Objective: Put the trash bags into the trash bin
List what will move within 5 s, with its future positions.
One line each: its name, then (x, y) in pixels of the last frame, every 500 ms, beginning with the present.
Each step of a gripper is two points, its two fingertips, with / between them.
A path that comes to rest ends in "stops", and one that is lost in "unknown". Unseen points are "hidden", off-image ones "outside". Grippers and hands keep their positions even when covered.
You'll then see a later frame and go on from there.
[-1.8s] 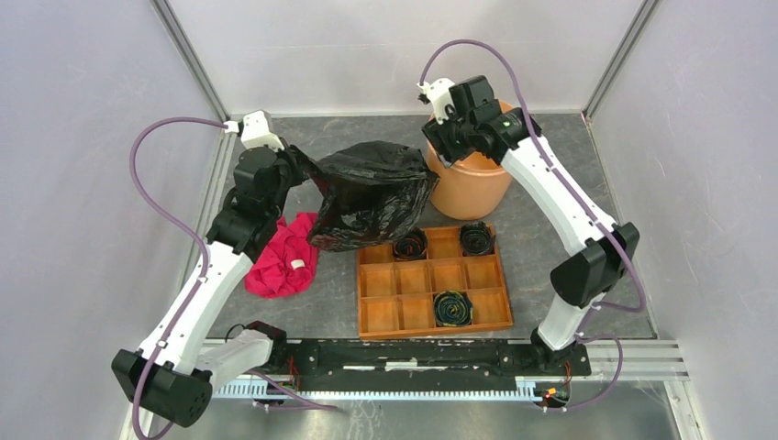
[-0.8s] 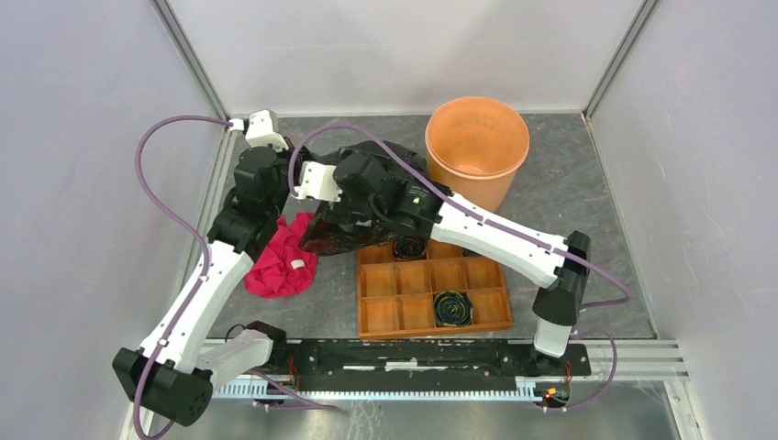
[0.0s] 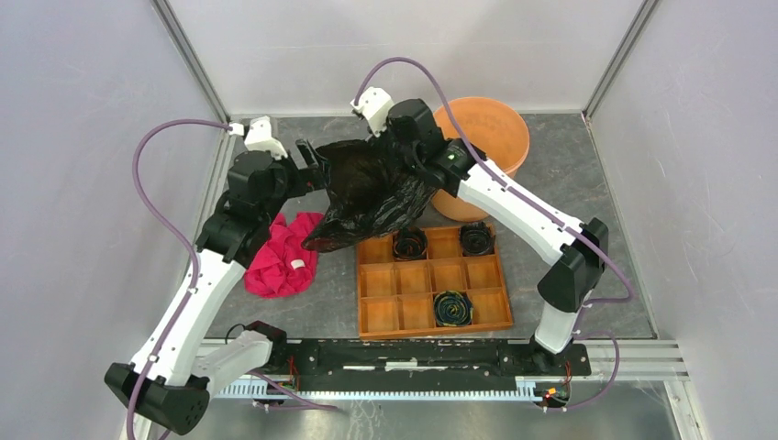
black trash bag: (368, 194) (370, 194) (368, 161) (410, 73) (457, 58) (465, 74) (452, 107) (441, 125) (437, 125) (437, 128) (441, 132)
robot's left gripper: (294, 169)/(328, 162) (321, 212)/(352, 210) (319, 147)/(319, 147) (404, 13)/(404, 13) (466, 12)/(466, 12) (457, 22)/(457, 22) (437, 24)/(437, 24) (444, 63)/(457, 55) (423, 96)/(444, 101) (447, 111)/(453, 113) (420, 107)/(420, 107)
robot's right gripper: (383, 142)/(383, 142) (378, 145)/(378, 145) (381, 108)/(381, 108) (511, 10)/(511, 10) (555, 27)/(555, 27) (551, 52)/(551, 52) (524, 51)/(524, 51) (477, 55)/(477, 55) (466, 55)/(466, 55) (465, 55)/(466, 55) (477, 58)/(521, 50)

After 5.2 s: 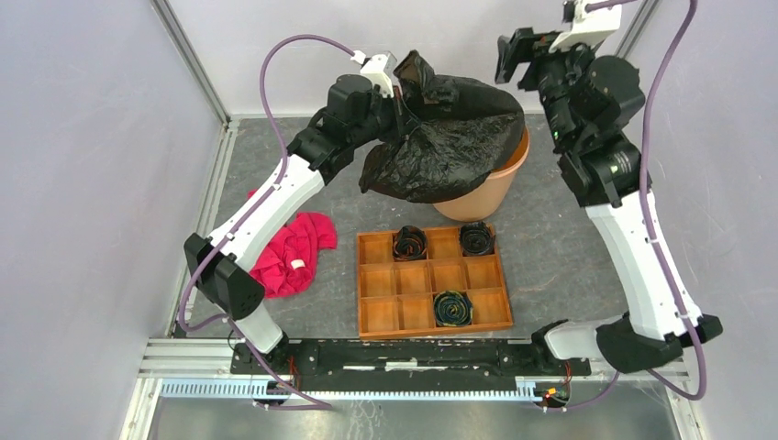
black trash bag: (444, 134) (447, 139) (449, 123) (466, 102) (465, 112) (452, 112) (455, 100) (453, 107) (449, 112) (447, 116) (447, 121)
orange trash bin: (475, 159) (475, 159) (475, 159) (475, 159) (471, 159) (458, 161) stops
robot's left gripper: (419, 121)/(419, 121) (432, 130)/(432, 130) (456, 85)/(456, 85) (490, 54)/(490, 54) (490, 72)/(490, 72) (475, 71)/(475, 71) (467, 51)/(467, 51) (470, 64)/(470, 64) (466, 71)/(466, 71) (452, 76)/(452, 76) (457, 98)/(457, 98)
robot's right gripper: (503, 36)/(550, 32) (461, 56)/(488, 52) (462, 112)/(472, 108) (477, 127)/(478, 127) (443, 145)/(445, 145) (421, 150)/(427, 149) (489, 114)/(511, 112) (507, 121)/(539, 115) (456, 141)/(470, 139) (461, 148)/(488, 142) (437, 144)/(459, 136)

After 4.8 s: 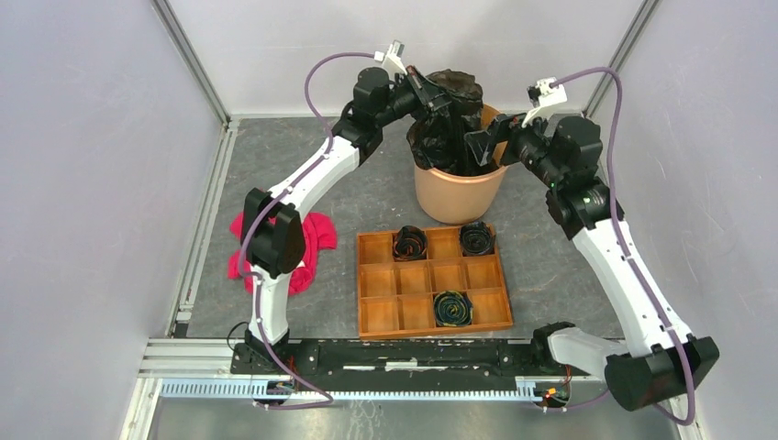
black trash bag: (447, 124) (446, 119) (447, 116) (446, 116) (452, 124) (460, 123) (466, 121) (464, 119) (464, 123) stops
robot's left gripper: (458, 95)/(458, 95) (458, 92)/(458, 92) (462, 92)/(462, 92) (459, 98)/(466, 87) (402, 106)/(423, 99) (411, 135)/(429, 129) (404, 133)/(426, 123) (421, 97)/(444, 95) (431, 112)/(431, 112) (414, 140)/(414, 140) (414, 140)/(414, 140)
robot's right gripper: (466, 135)/(496, 127) (424, 144)/(443, 138) (425, 128)/(442, 124) (434, 123)/(434, 123) (458, 144)/(458, 144) (472, 151)/(472, 151) (485, 158)/(485, 158) (493, 159)/(493, 159) (503, 164)/(503, 164) (508, 193)/(529, 190) (505, 140)/(528, 135)

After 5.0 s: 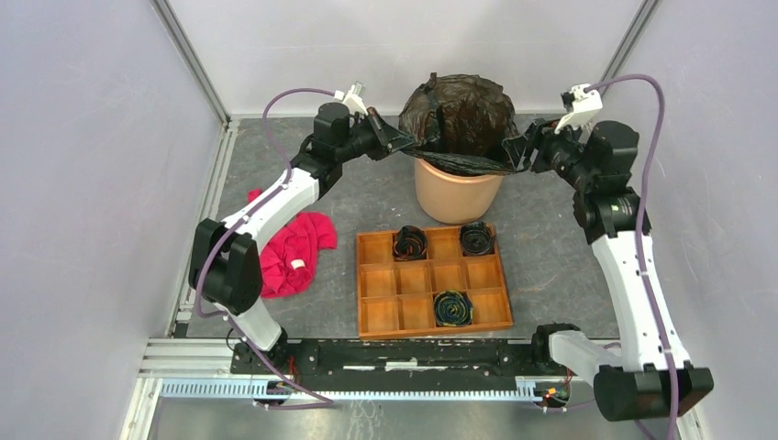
black trash bag: (462, 126) (460, 143) (456, 155) (461, 156) (461, 154) (461, 148) (469, 146) (464, 147) stops
robot's left gripper: (414, 140)/(414, 140) (409, 161)/(409, 161) (411, 165)/(411, 165) (411, 164)/(411, 164) (411, 164)/(411, 164) (411, 163)/(411, 163) (414, 161)/(414, 161) (395, 170)/(408, 163) (370, 141)/(398, 137) (415, 101)/(444, 115) (433, 101)/(450, 110)
robot's right gripper: (506, 140)/(527, 136) (522, 179)/(525, 179) (513, 182)/(537, 180) (505, 134)/(539, 118) (488, 135)/(506, 122) (510, 104)/(510, 104) (516, 110)/(518, 110) (504, 120)/(528, 119) (525, 132)/(557, 130) (523, 164)/(549, 166) (526, 162)/(537, 161)

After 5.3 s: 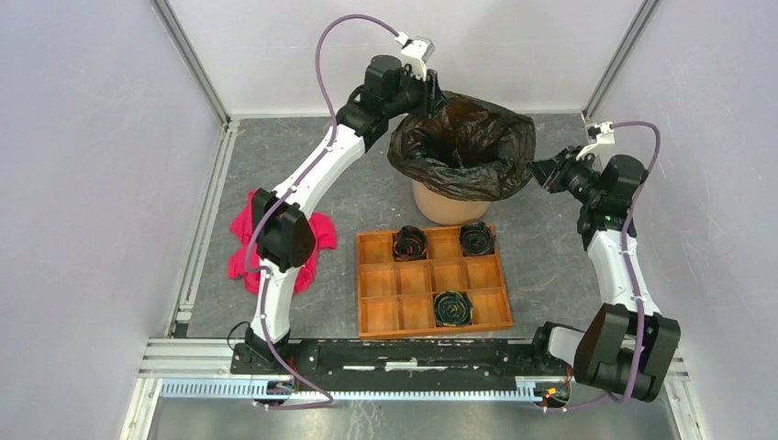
robot's left gripper: (437, 97)/(447, 100) (429, 89)/(433, 88) (426, 101)/(428, 99) (416, 130)/(418, 128) (367, 110)/(382, 97) (370, 152)/(383, 134) (405, 165)/(405, 150) (409, 165)/(409, 163) (415, 174)/(415, 174) (412, 200)/(412, 200) (405, 192)/(405, 192)
robot's right gripper: (527, 163)/(530, 163) (519, 162)/(519, 162) (517, 147)/(517, 147) (507, 167)/(507, 167) (526, 157)/(530, 157) (522, 165)/(553, 164) (484, 186)/(505, 179) (475, 188)/(493, 184) (481, 190)/(505, 184) (477, 199)/(495, 196) (500, 199)/(526, 197)

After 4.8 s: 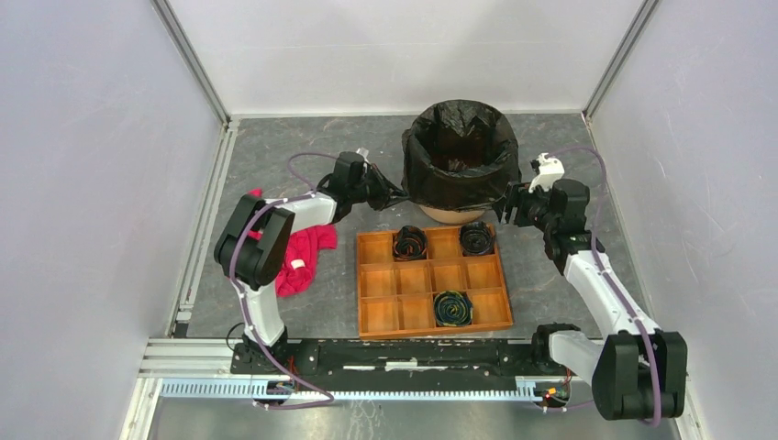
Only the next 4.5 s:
robot's left gripper: (408, 196)/(408, 196) (400, 188)/(400, 188) (386, 187)/(398, 181) (369, 178)/(395, 173) (372, 179)/(402, 181) (375, 183)/(406, 186) stops
robot's right gripper: (493, 204)/(516, 202) (497, 190)/(520, 186) (489, 212)/(508, 209) (491, 129)/(521, 119) (456, 136)/(464, 133) (466, 136)/(485, 129) (438, 153)/(453, 146) (470, 145)/(496, 132) (446, 165)/(471, 153) (453, 183)/(469, 174)

